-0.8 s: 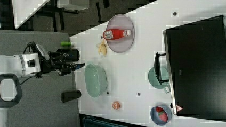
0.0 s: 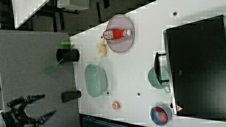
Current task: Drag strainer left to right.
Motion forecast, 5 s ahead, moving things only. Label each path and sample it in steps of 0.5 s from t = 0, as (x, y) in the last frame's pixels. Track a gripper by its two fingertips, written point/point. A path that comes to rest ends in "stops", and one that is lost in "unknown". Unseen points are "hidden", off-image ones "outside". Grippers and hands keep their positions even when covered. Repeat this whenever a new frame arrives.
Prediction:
green oval strainer: (96, 80) (96, 80) (96, 80) (96, 80) (96, 80) (97, 80) (104, 79) (112, 78) (120, 77) (129, 77) (133, 78)
robot gripper: (45, 95)/(56, 111) (62, 85)/(69, 97) (78, 78)/(82, 89) (93, 75)/(95, 86) (96, 73)/(98, 86) (99, 72)/(101, 85) (107, 70)/(109, 85) (115, 69)/(117, 84) (125, 69)/(125, 85) (135, 69)/(134, 86) (138, 69)/(138, 86)

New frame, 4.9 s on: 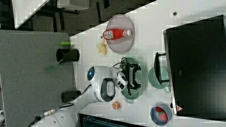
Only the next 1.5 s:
robot gripper: (141, 69)/(140, 86) (131, 69)/(133, 86) (122, 69)/(126, 85) (94, 71)/(101, 87)

